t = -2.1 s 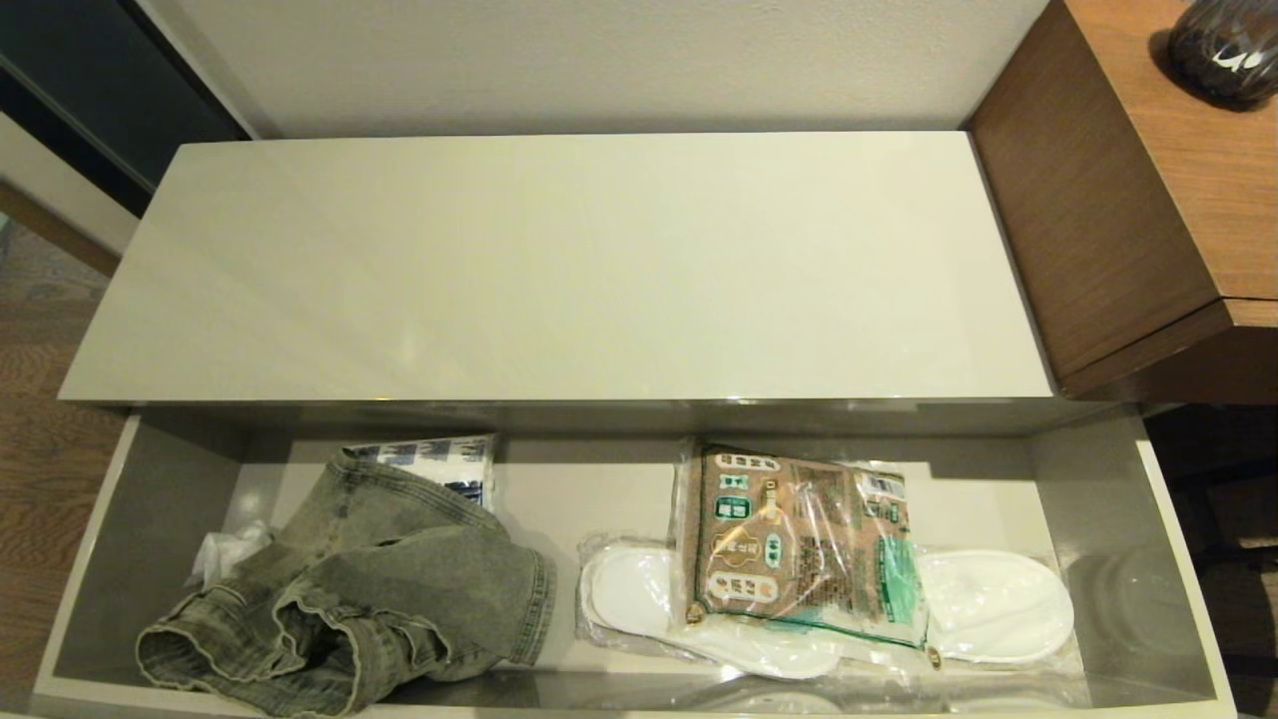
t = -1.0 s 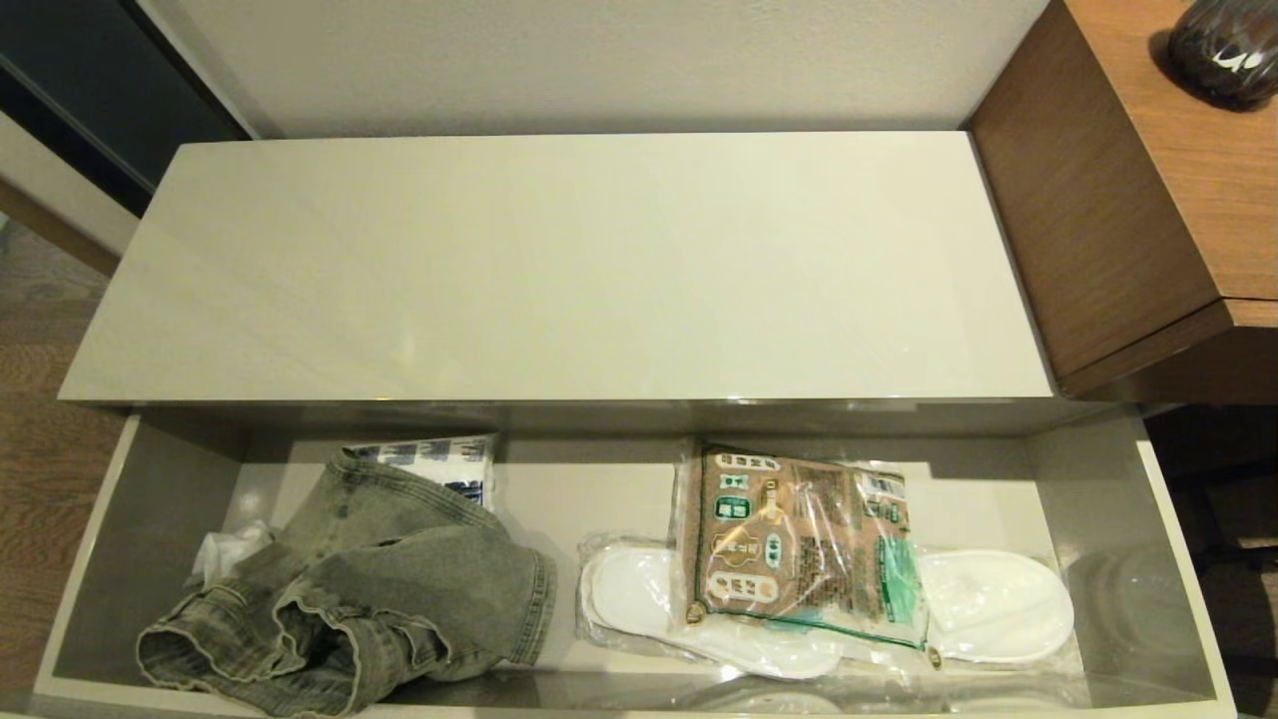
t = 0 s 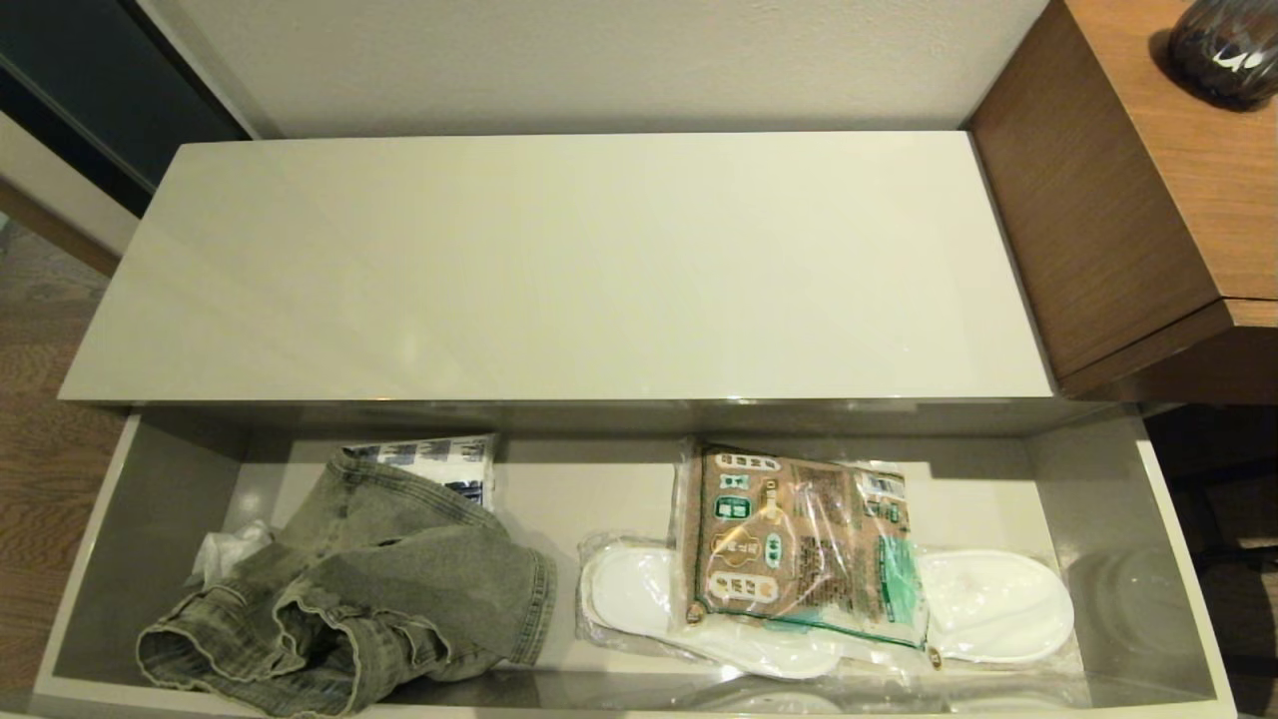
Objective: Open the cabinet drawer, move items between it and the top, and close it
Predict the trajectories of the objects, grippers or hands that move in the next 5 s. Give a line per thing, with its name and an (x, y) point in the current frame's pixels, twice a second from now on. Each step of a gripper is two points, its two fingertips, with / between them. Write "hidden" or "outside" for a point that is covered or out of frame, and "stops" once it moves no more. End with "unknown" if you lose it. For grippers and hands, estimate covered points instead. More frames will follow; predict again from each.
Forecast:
black robot gripper: outside outside outside (906, 515)/(939, 599) (832, 537)/(884, 589) (757, 560)/(830, 579) (693, 581)/(783, 572) (691, 593)/(786, 578) (689, 606)/(788, 584) (691, 612)/(794, 585) (695, 621)/(797, 589)

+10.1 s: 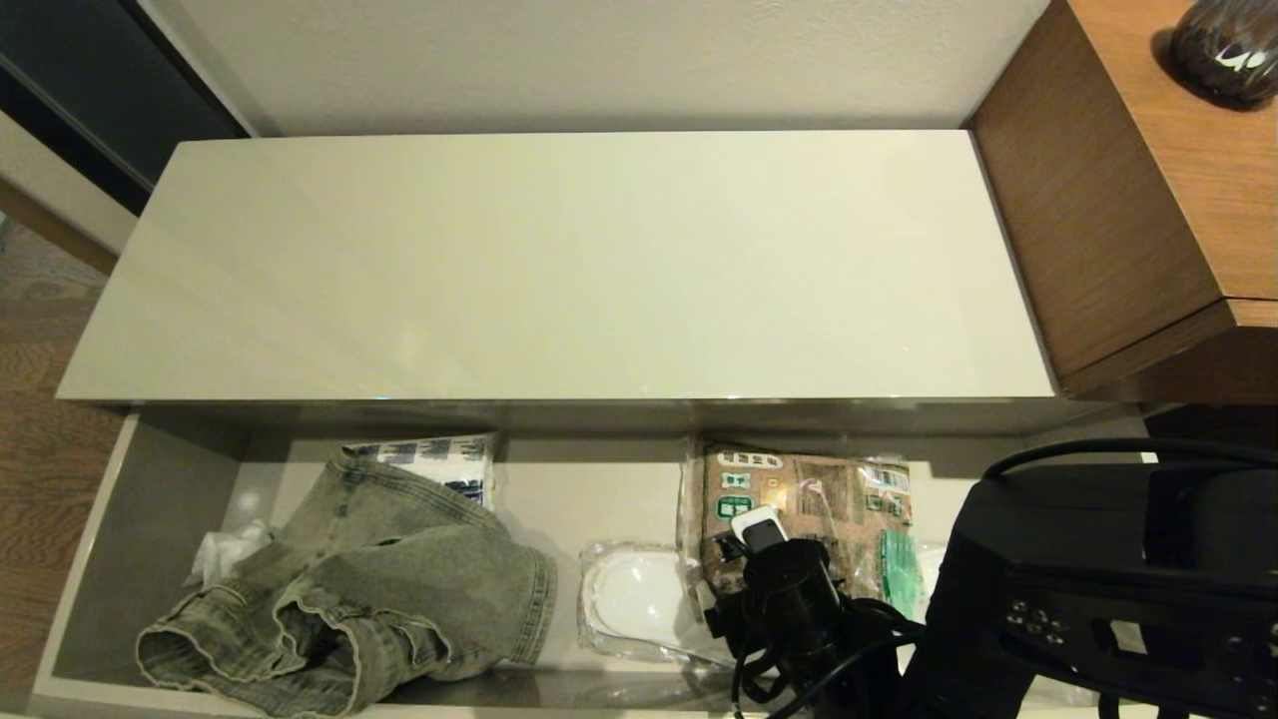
black robot gripper: (707, 609)/(803, 581) (709, 605)/(805, 579) (713, 599)/(807, 575) (716, 599)/(809, 575) (718, 599)/(811, 575) (721, 599)/(815, 575) (729, 598)/(822, 576) (736, 597)/(828, 577) (740, 613)/(832, 589) (740, 627)/(830, 599) (737, 633)/(824, 601)

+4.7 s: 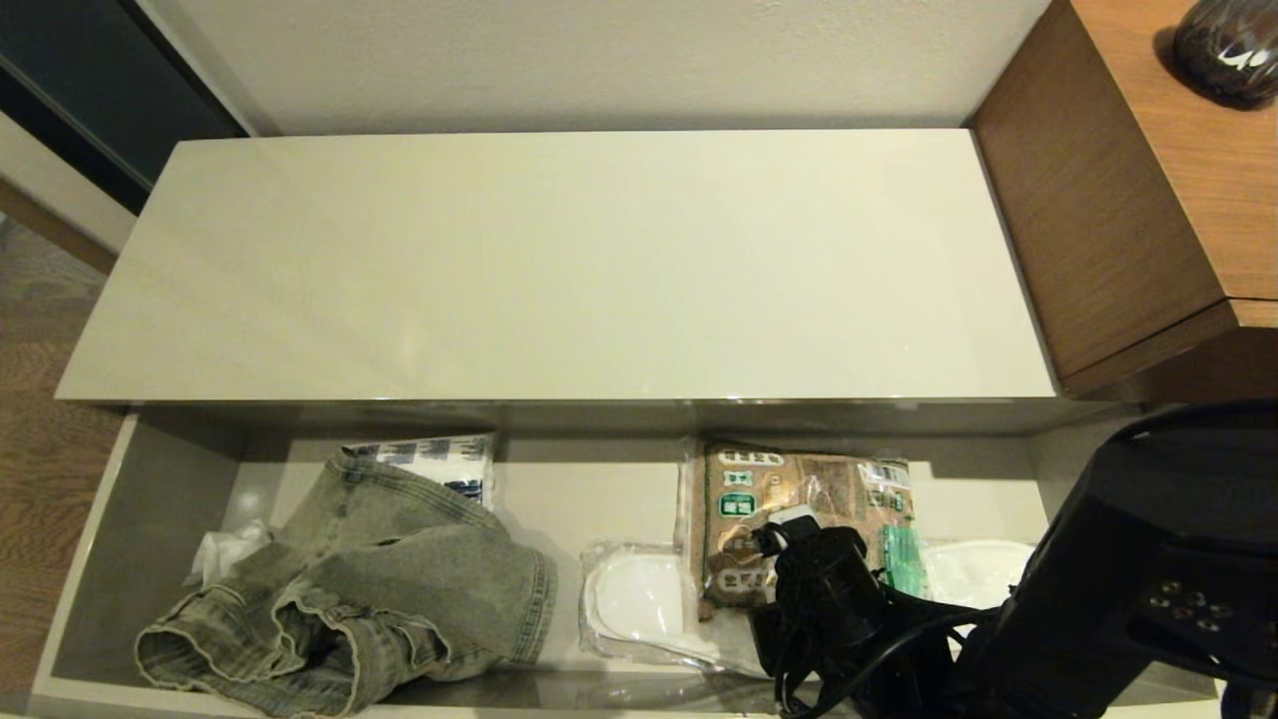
black robot gripper: (739, 629)/(827, 599) (735, 635)/(822, 603) (737, 641)/(815, 597) (739, 643)/(814, 597) (739, 643)/(811, 595) (739, 643)/(811, 595) (739, 643)/(811, 595) (733, 645)/(804, 593) (727, 648)/(796, 591) stops

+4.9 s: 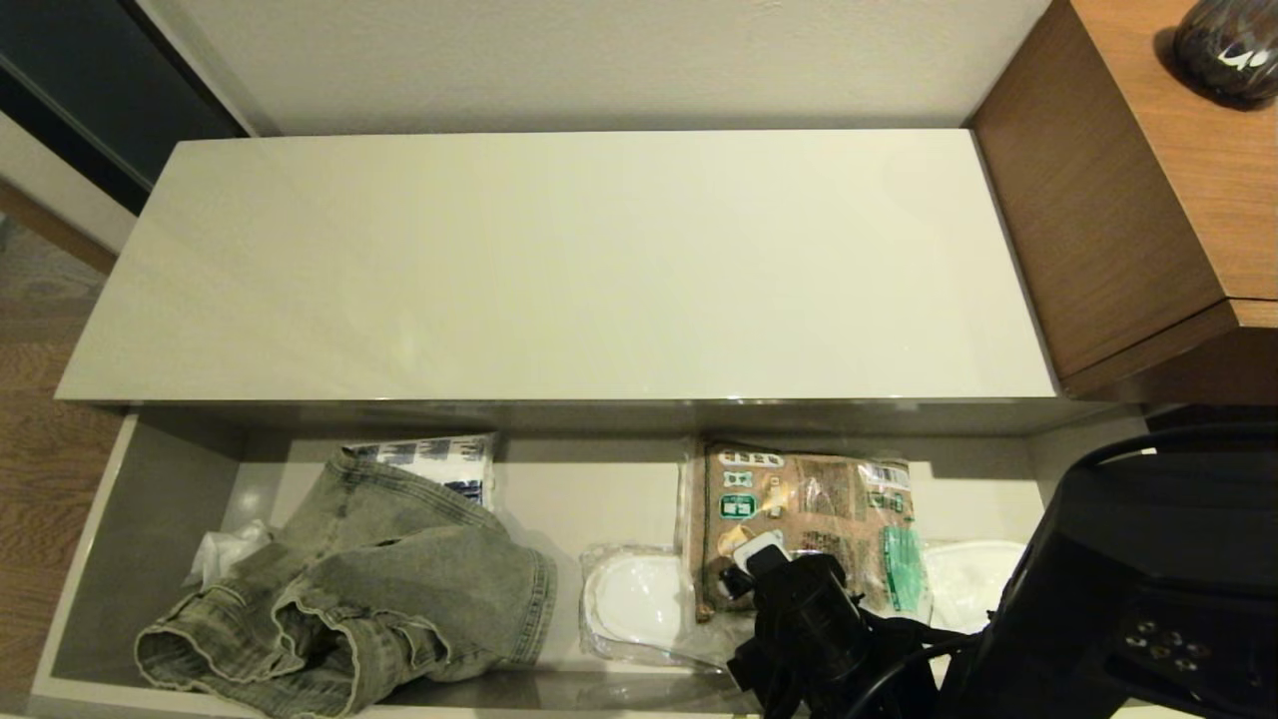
black robot gripper: (723, 649)/(791, 589) (723, 636)/(791, 580) (725, 628)/(789, 569) (727, 621)/(788, 557) (730, 618)/(785, 551) (733, 627)/(780, 557) (729, 627)/(776, 558) (727, 627)/(773, 559) (728, 624)/(774, 556) (728, 618)/(773, 555) (728, 607)/(768, 557)

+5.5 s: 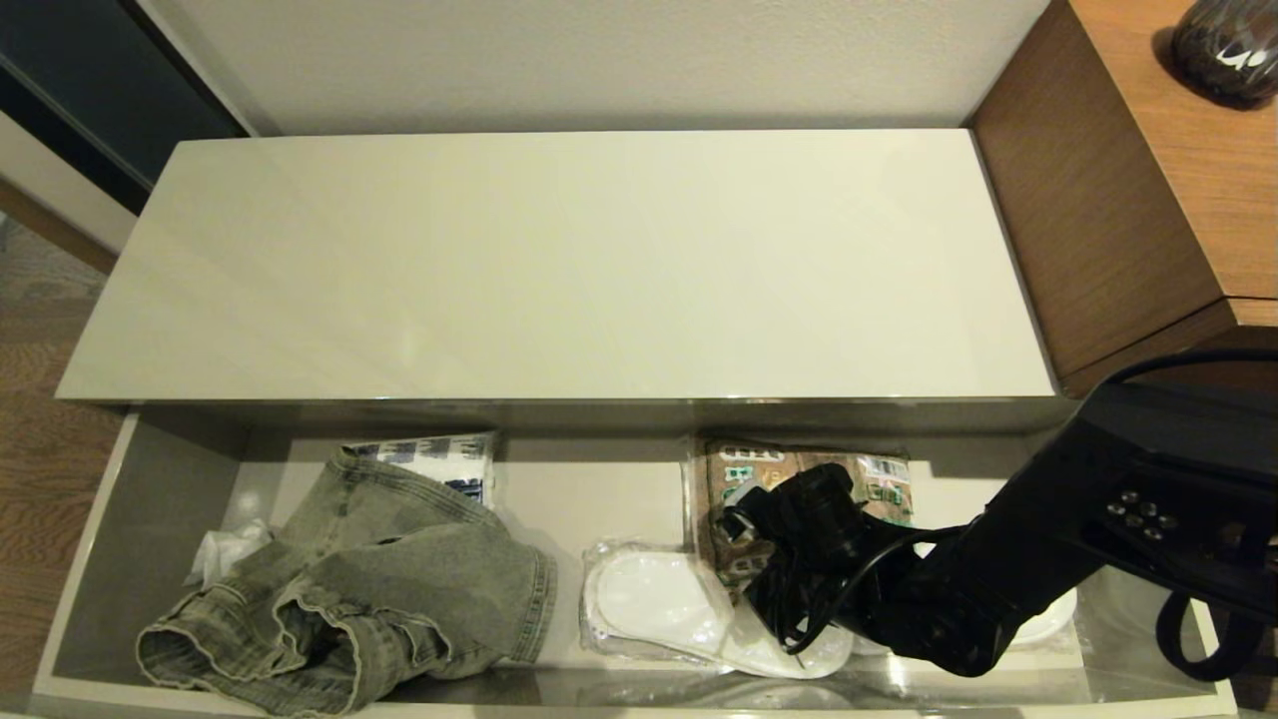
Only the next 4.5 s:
brown printed plastic packet: (809, 533) (809, 532) (809, 531) (809, 531) (808, 531) (807, 528) (807, 528) (812, 535) (826, 543) (837, 545)
black robot gripper: (733, 591)/(761, 561) (740, 581)/(754, 566) (741, 579)/(753, 567) (741, 579)/(753, 567) (740, 577)/(752, 565) (741, 569)/(753, 557) (756, 565)/(768, 553) (787, 569)/(799, 557) (827, 575)/(839, 563) (855, 575)/(867, 563)

